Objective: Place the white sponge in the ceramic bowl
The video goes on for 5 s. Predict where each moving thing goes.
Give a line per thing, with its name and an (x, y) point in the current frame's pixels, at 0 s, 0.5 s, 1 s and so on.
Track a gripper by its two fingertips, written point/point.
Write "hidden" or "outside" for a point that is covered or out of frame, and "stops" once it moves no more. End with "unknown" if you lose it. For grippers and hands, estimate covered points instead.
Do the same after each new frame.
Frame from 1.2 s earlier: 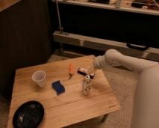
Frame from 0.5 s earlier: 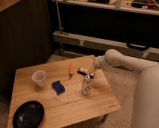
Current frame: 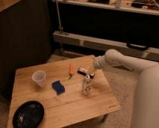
robot's right gripper: (86, 73)/(89, 59) (86, 73)/(89, 59) (86, 72)/(88, 58) (81, 71)/(82, 56) (82, 71)/(82, 56) (82, 71)/(83, 55) (82, 70)/(79, 53) (78, 70)/(71, 54) (71, 75)/(57, 64) (72, 76)/(57, 66) (68, 83)/(53, 75)

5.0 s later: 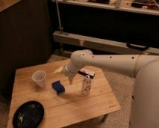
blue and white sponge: (58, 88) (58, 88) (58, 88) (58, 88) (58, 88) (58, 88) (58, 88) (60, 88) (56, 88) (50, 93) (38, 107)
robot's right gripper: (68, 83)/(53, 75) (68, 83)/(53, 75) (66, 79)/(49, 76) (66, 80)/(50, 79) (63, 83)/(47, 85) (63, 85)/(48, 87) (62, 87)/(49, 89) (59, 87)/(54, 88) (57, 86)/(52, 87) (51, 88)/(45, 90) (41, 102)/(31, 108)

